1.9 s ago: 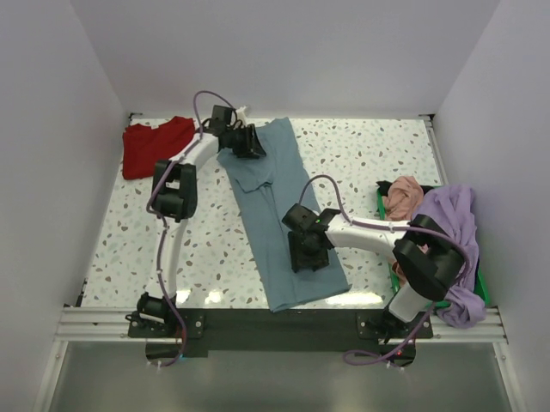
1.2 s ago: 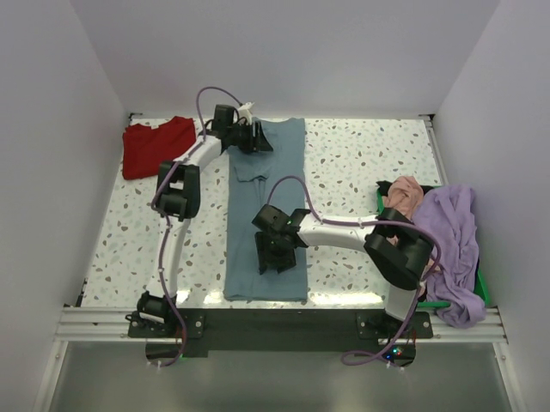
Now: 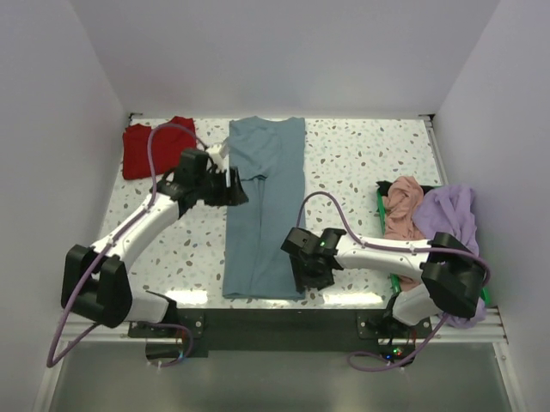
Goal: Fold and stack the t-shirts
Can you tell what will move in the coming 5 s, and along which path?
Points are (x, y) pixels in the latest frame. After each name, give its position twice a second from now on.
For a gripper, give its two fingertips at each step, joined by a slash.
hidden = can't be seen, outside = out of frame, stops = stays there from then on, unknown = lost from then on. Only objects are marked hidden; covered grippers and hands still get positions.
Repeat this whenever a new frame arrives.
blue-grey t-shirt: (266, 209) (266, 209) (266, 209) (266, 209) (266, 209) (266, 209) (266, 207) (267, 198) (267, 187) (267, 179) (267, 175)
robot's left gripper: (230, 198)/(248, 198) (210, 240)/(231, 237) (215, 266)/(236, 263) (217, 290)/(235, 288) (225, 295)/(233, 294) (234, 294)/(234, 294) (230, 293)/(230, 293) (237, 268)/(237, 267) (235, 249)/(236, 249) (237, 210)/(237, 210) (236, 193)/(236, 193)
robot's right gripper: (301, 291)/(317, 288) (294, 290)/(308, 288) (303, 294)/(307, 294) (303, 294)/(305, 294) (303, 294)/(305, 294) (303, 295)/(303, 295) (308, 290)/(308, 290) (309, 271)/(309, 271) (306, 239)/(306, 239) (300, 203)/(301, 203) (302, 183)/(302, 183)

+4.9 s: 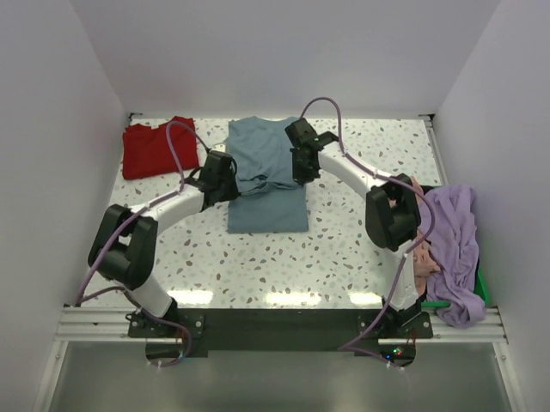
robot's left gripper: (236, 192)/(236, 192) (236, 192)/(237, 191) (225, 189)/(240, 184) (218, 182)/(238, 176) (220, 218)/(238, 214) (219, 225)/(236, 220) (218, 228)/(235, 223) (216, 230)/(232, 227) (223, 232)/(236, 229) (230, 229)/(234, 229) (233, 228)/(233, 228)
robot's right gripper: (301, 182)/(302, 182) (302, 182)/(302, 182) (298, 175)/(307, 175) (298, 176)/(315, 176) (309, 217)/(318, 218) (306, 220)/(315, 220) (304, 227)/(310, 227) stops

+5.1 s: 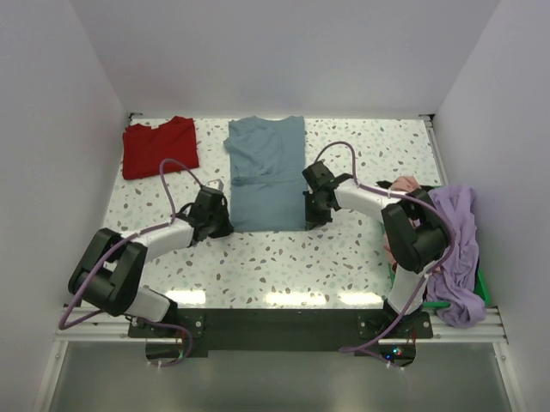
blue-grey t-shirt: (268, 175) (271, 182) (270, 201) (270, 209) (274, 209) (276, 206) (277, 202) (276, 194) (275, 190) stops
robot's left gripper: (232, 229)/(232, 229) (231, 232)/(231, 232) (221, 248)/(221, 248) (218, 237)/(218, 237) (227, 227)/(227, 227) (232, 209)/(232, 209) (233, 194)/(233, 193) (231, 181)/(231, 181) (229, 176)/(229, 176) (214, 166)/(232, 156) (211, 175)/(232, 166)
robot's right gripper: (308, 228)/(309, 228) (311, 235)/(312, 235) (313, 250)/(314, 250) (318, 241)/(319, 241) (323, 223)/(324, 223) (323, 195)/(324, 195) (317, 172)/(318, 172) (313, 158)/(314, 157) (308, 153)/(309, 153) (293, 144)/(312, 145) (293, 147)/(315, 149)

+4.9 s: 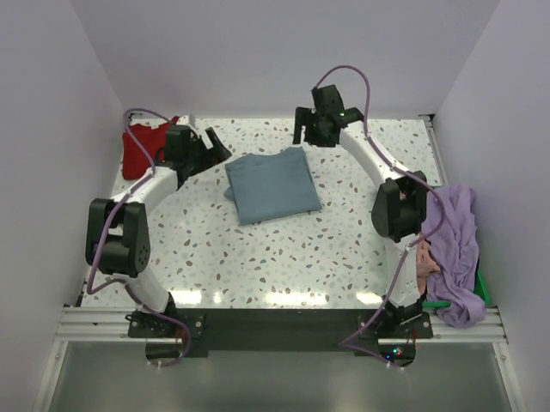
blue-grey t-shirt: (272, 186) (272, 186) (272, 186) (272, 186) (272, 186) (264, 181) (242, 171) (228, 163) (217, 155) (203, 148) (189, 141)
robot's left gripper: (208, 164)/(230, 154) (220, 195)/(239, 186) (228, 194)/(246, 185) (232, 192)/(249, 183) (248, 192)/(249, 191) (236, 176)/(236, 176) (214, 164)/(215, 164) (202, 146)/(203, 147) (190, 135)/(191, 135) (183, 116)/(184, 116) (162, 108)/(163, 108)
robot's right gripper: (294, 142)/(317, 145) (284, 177)/(305, 177) (282, 189)/(302, 189) (283, 191)/(303, 191) (283, 195)/(303, 195) (286, 195)/(306, 195) (291, 199)/(312, 199) (293, 204)/(314, 204) (295, 210)/(316, 210) (298, 212)/(319, 211) (302, 218)/(324, 218)

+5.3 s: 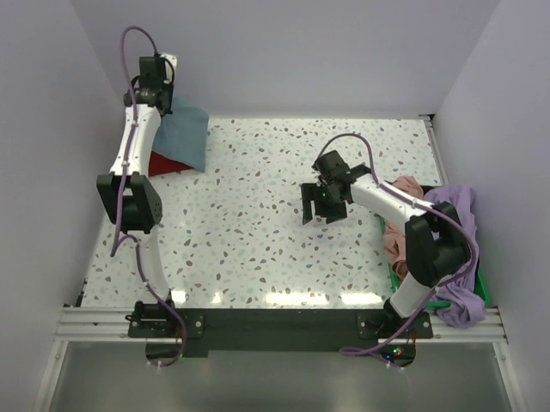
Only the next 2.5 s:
blue-grey t-shirt: (179, 136) (166, 140) (159, 145) stops
robot's left gripper: (157, 107)/(158, 107) (134, 120)/(135, 120) (105, 134)/(134, 129) (155, 132)/(188, 130) (209, 191)/(240, 192) (214, 209)/(244, 208)
robot's right gripper: (304, 222)/(326, 222) (304, 224)/(326, 224) (303, 223)/(325, 222) (312, 214)/(336, 213) (321, 216)/(345, 215) (325, 218)/(350, 218)

